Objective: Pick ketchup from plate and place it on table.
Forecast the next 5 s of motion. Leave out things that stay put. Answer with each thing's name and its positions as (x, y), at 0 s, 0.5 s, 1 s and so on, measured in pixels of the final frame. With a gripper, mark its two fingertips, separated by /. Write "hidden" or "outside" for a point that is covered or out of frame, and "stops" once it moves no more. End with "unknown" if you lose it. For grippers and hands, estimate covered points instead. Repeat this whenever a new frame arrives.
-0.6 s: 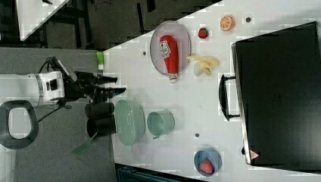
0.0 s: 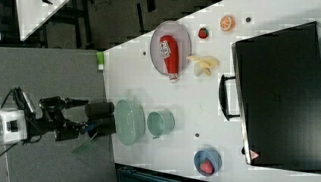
red ketchup bottle: (170, 56) (170, 56) (170, 56) (170, 56) (170, 56) (170, 55) (170, 54) (167, 53) (148, 52) (130, 50) (126, 57)
black robot gripper: (88, 102)/(100, 122) (115, 94)/(124, 106) (142, 86)/(149, 90) (156, 76)/(162, 77) (164, 65)/(171, 67) (166, 62)/(173, 64) (168, 59)/(176, 60) (167, 57)/(175, 57) (149, 57)/(158, 57) (131, 56)/(141, 57) (128, 66)/(138, 66)

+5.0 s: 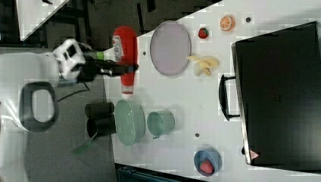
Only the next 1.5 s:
red ketchup bottle: (126, 58) (145, 74) (163, 90) (180, 104)
black robot gripper: (128, 67)/(138, 67) (145, 82)/(155, 83) (163, 97)/(172, 98) (178, 110)/(188, 112)

